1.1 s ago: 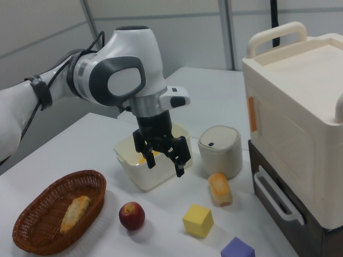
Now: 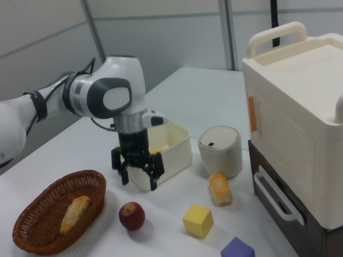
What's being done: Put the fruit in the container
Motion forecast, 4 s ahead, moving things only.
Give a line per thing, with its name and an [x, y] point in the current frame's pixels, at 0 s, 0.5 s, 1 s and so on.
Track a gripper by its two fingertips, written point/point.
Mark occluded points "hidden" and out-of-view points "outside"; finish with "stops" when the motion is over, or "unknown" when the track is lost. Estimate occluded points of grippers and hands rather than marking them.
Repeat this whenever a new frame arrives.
red apple: [132, 216] [132, 216] [132, 216] [133, 216] [135, 202] [139, 173] [143, 145] [152, 154] hidden
gripper: [154, 189]/[128, 184] [141, 210]/[115, 205] [137, 223]/[112, 219] [143, 219]/[120, 214] [142, 218]/[122, 214] [156, 186]/[138, 182] [152, 147]/[140, 138] [151, 147]/[139, 138] [153, 149]/[136, 141]

